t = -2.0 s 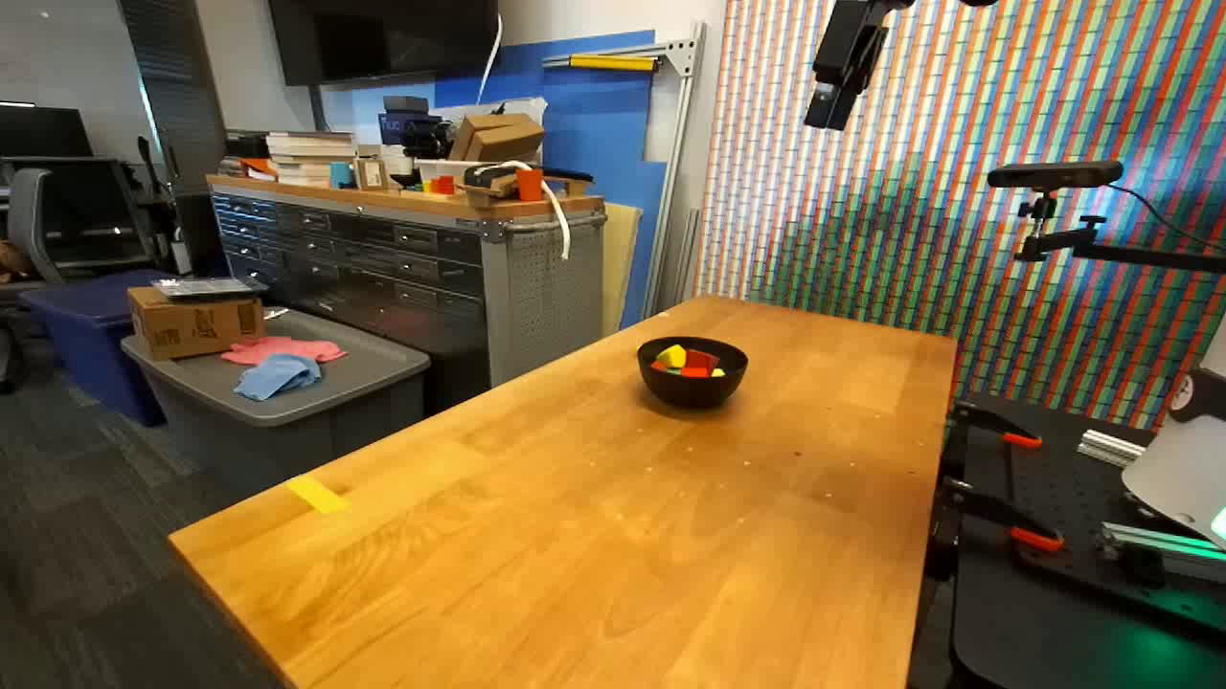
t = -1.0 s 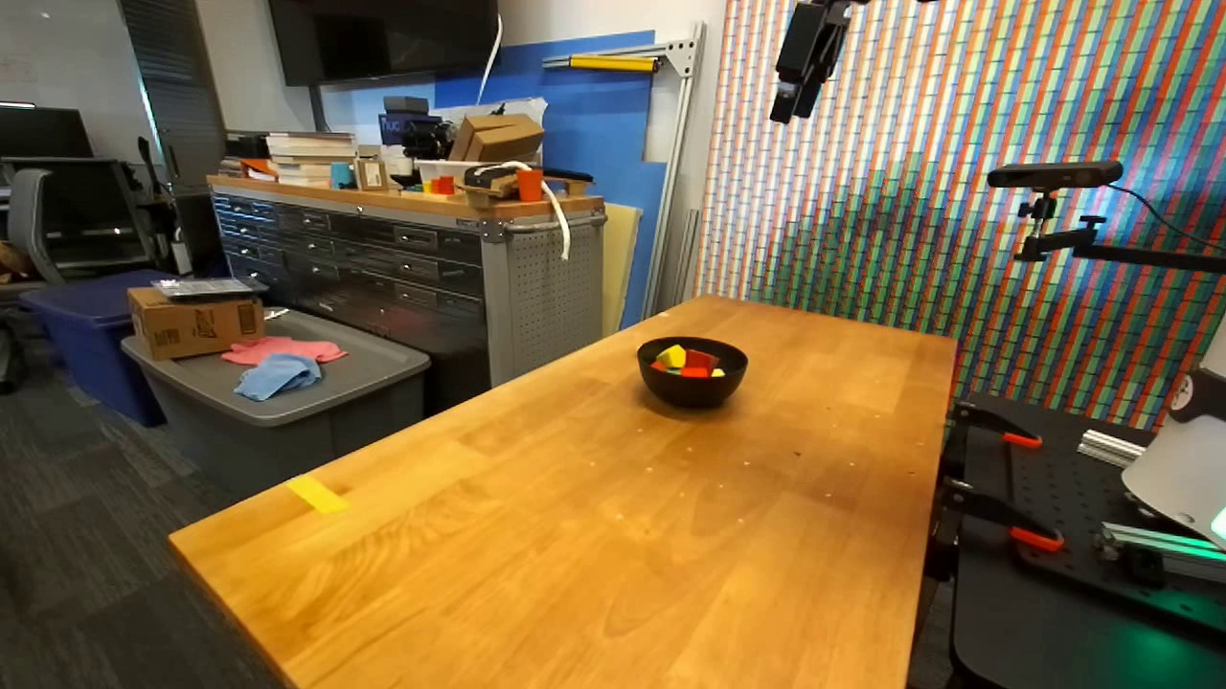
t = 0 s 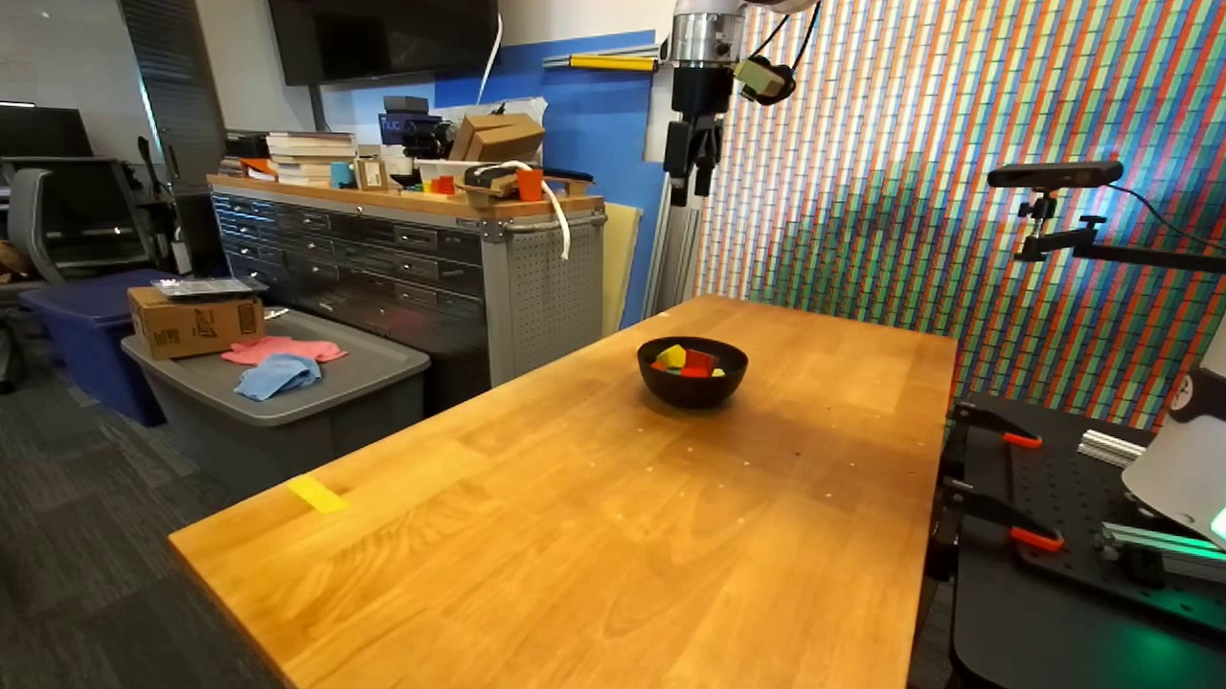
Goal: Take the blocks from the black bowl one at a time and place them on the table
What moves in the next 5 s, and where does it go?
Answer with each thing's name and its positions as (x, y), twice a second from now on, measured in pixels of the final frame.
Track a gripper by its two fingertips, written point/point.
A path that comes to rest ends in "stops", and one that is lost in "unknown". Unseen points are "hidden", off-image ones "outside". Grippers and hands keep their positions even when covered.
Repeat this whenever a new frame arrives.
yellow block: (672, 356) (672, 356) (672, 356) (673, 356) (683, 349) (693, 343) stops
red block: (699, 362) (699, 362) (699, 362) (698, 361) (679, 357) (660, 352) stops
gripper: (701, 195)/(680, 206) (708, 239)/(684, 253) (723, 319)/(699, 335) (728, 360)/(702, 375) (690, 371)/(674, 377) (674, 367)/(671, 368) (693, 355)/(686, 357) (713, 322)/(684, 331) (724, 331)/(689, 348) (712, 328)/(677, 348) (699, 335)/(681, 349)

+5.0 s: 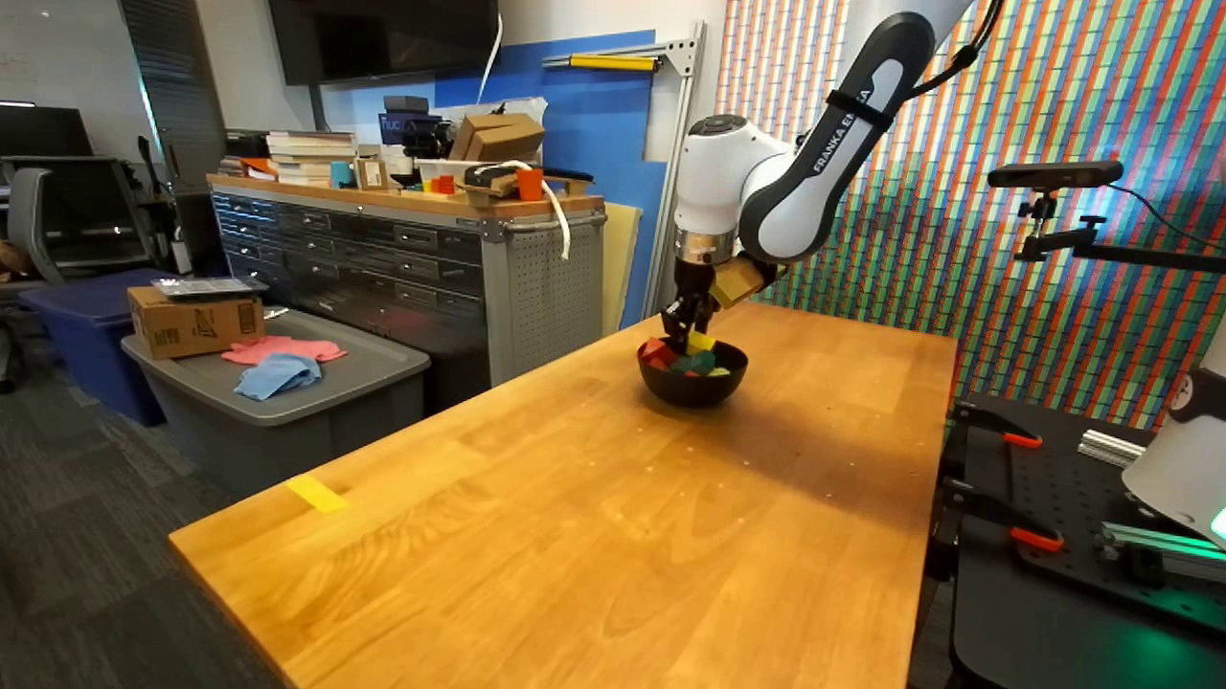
yellow block: (699, 343) (689, 331) (678, 320) (672, 342) (668, 386) (664, 430) stops
gripper: (699, 335)/(681, 349) (704, 317)/(690, 330) (680, 295)/(665, 308) (654, 342)/(640, 355) (652, 401)/(638, 417) (668, 359)/(639, 391) (706, 280)/(668, 300) (731, 283)/(690, 298) (719, 319)/(674, 332) (717, 346)/(676, 358) (707, 363)/(690, 367)

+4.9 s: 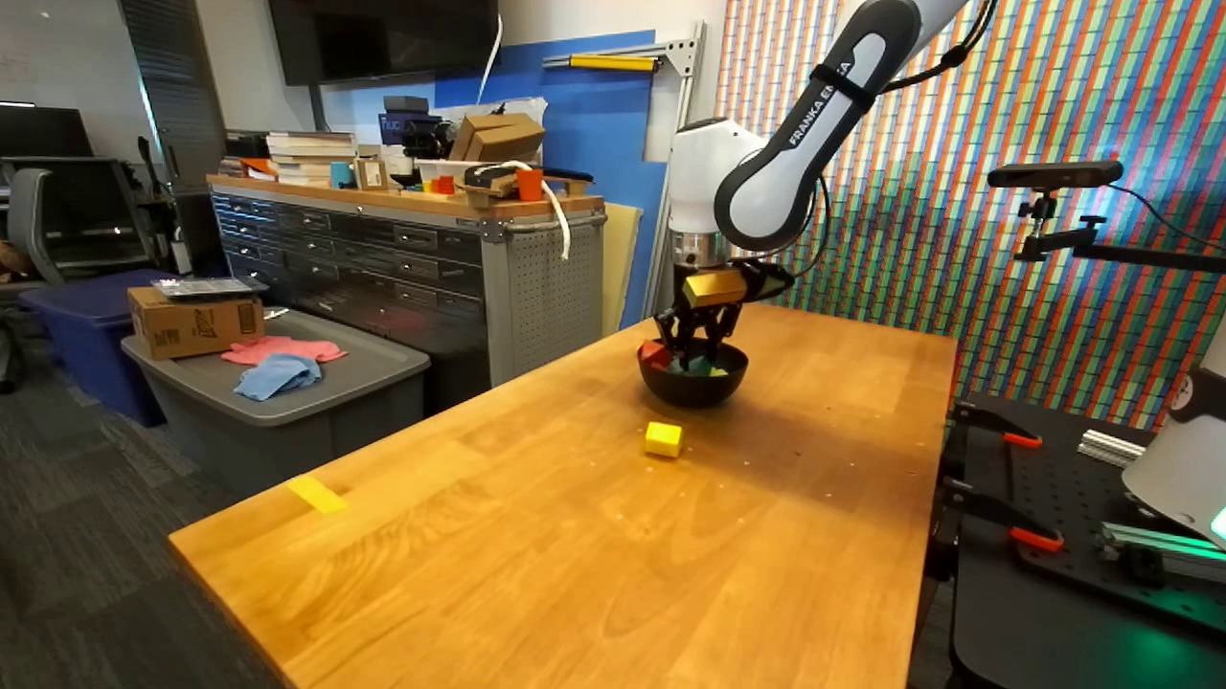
green block: (701, 366) (699, 366) (699, 366) (698, 367) (697, 366) (696, 350) (712, 332) (758, 418) (749, 436) stops
gripper: (709, 361)/(686, 368) (701, 363)/(695, 364) (722, 370)/(694, 378) (731, 370)/(685, 383) (714, 376)/(691, 382) (706, 345)/(685, 352) (720, 320)/(701, 331) (768, 408)/(752, 424) (793, 441)/(777, 463) (800, 363)/(772, 399) (795, 340)/(765, 370)

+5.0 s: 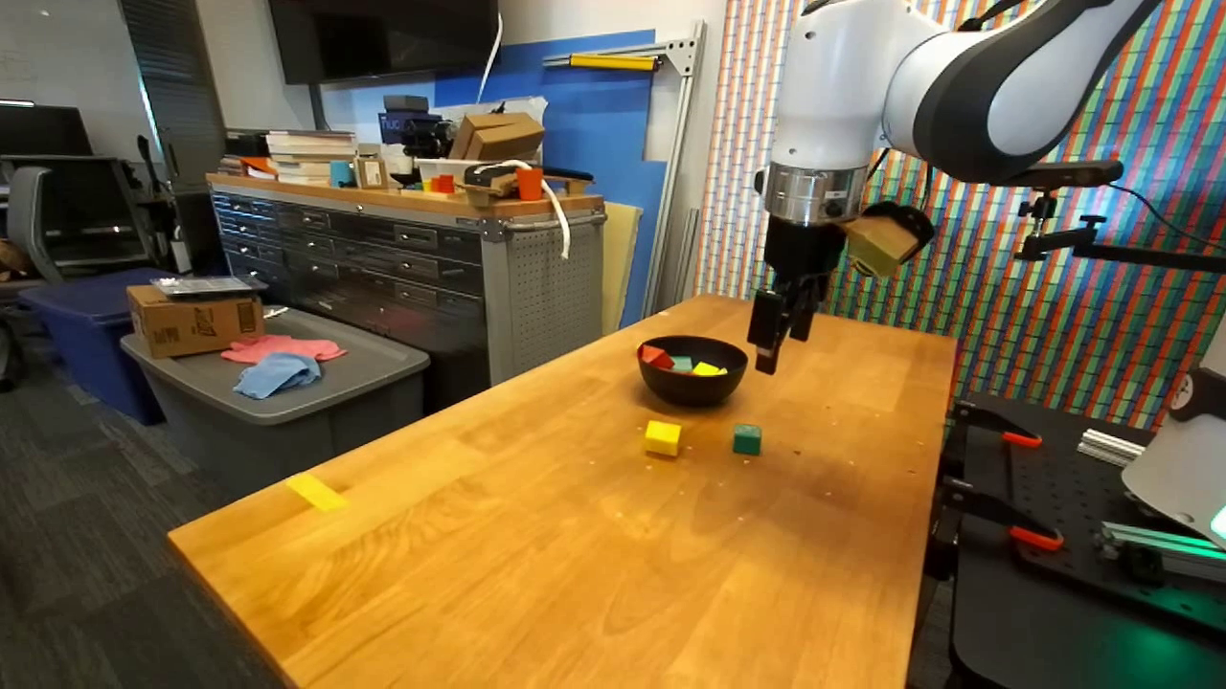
small yellow block: (705, 369) (705, 369) (705, 369) (705, 369) (705, 368) (705, 368) (659, 355) (644, 350) stops
gripper: (795, 340)/(765, 370) (760, 288)/(722, 310) (726, 313)/(688, 332) (706, 342)/(669, 362) (711, 356)/(674, 377) (716, 375)/(678, 394) (709, 381)/(683, 391) (701, 376)/(682, 382) (699, 375)/(682, 380) (703, 314)/(687, 321) (722, 295)/(693, 305)

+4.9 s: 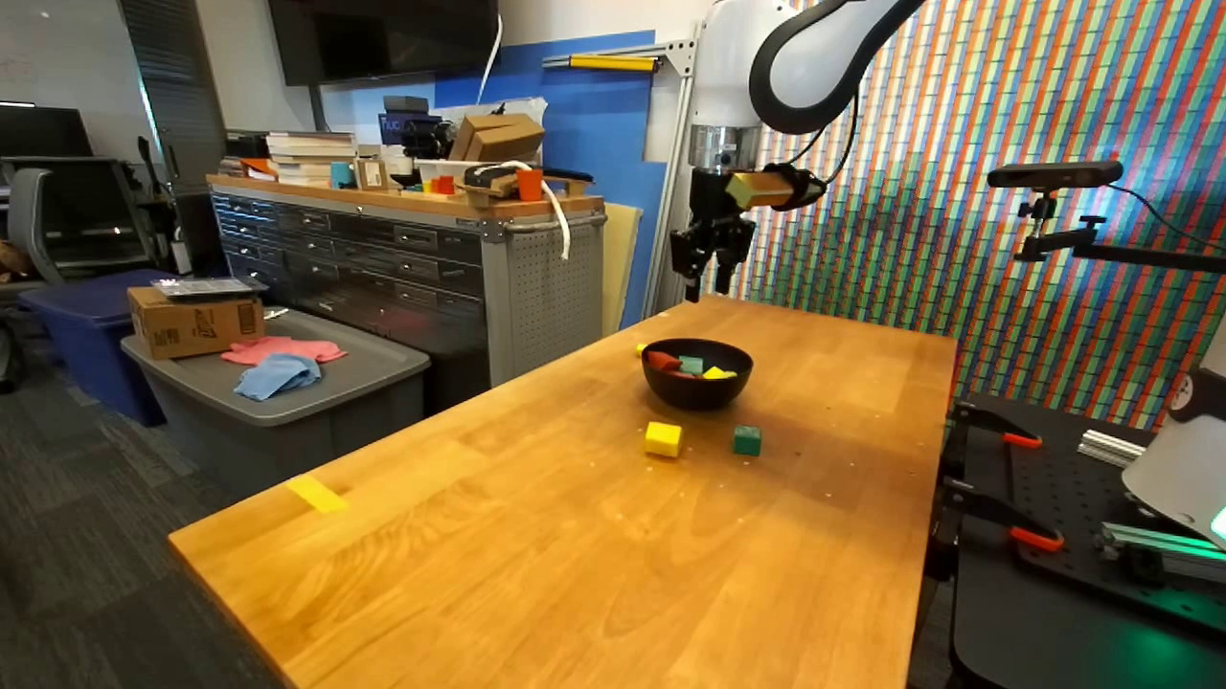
red block: (661, 362) (663, 364) (665, 366) (676, 370) (685, 371) (701, 336) (748, 313) (776, 333) (788, 368) stops
gripper: (720, 292)/(694, 300) (719, 326)/(678, 341) (702, 373)/(673, 385) (691, 386)/(676, 393) (692, 386)/(677, 392) (701, 340)/(685, 345) (757, 306)/(739, 309) (791, 332)/(772, 334) (799, 355)/(764, 358) (796, 312)/(747, 320) (799, 265)/(754, 275)

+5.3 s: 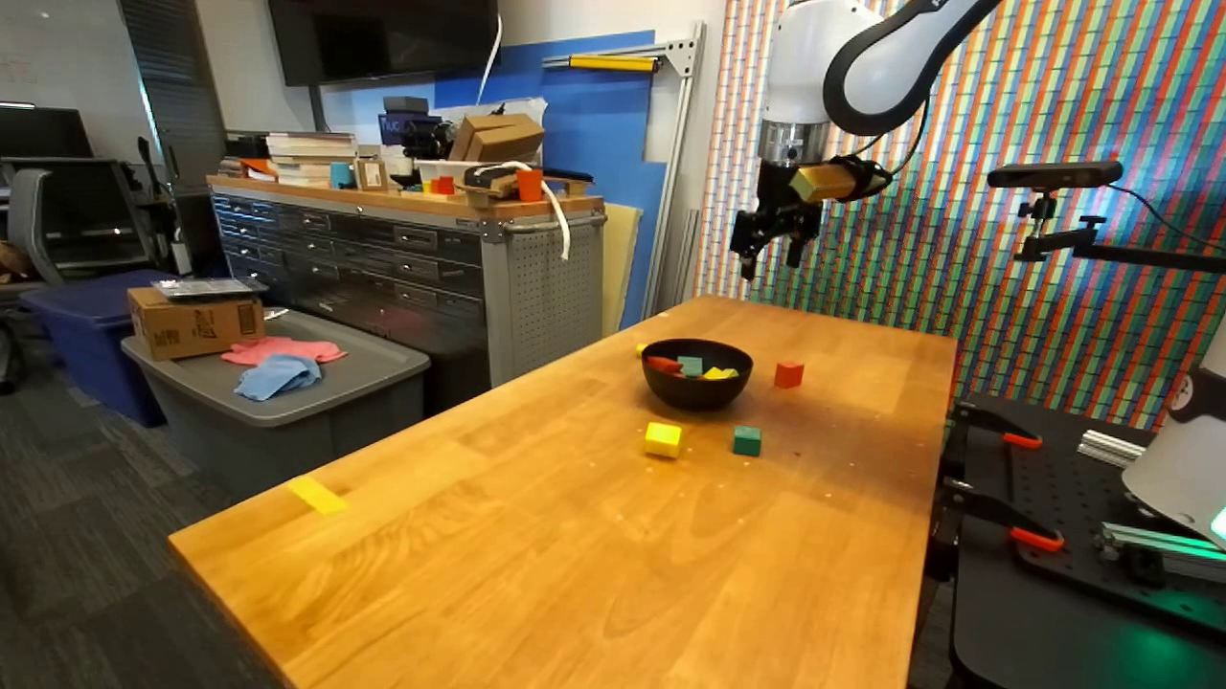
small red block: (670, 367) (670, 367) (670, 367) (670, 367) (670, 367) (670, 367) (670, 366) (672, 364) (674, 362) (690, 342) (708, 320)
gripper: (791, 266)/(749, 278) (742, 275)/(714, 287) (725, 295)/(706, 311) (721, 324)/(706, 341) (710, 354)/(694, 372) (719, 375)/(702, 393) (718, 385)/(705, 399) (709, 393)/(702, 402) (688, 379)/(681, 388) (667, 323)/(659, 330) (707, 295)/(695, 300)

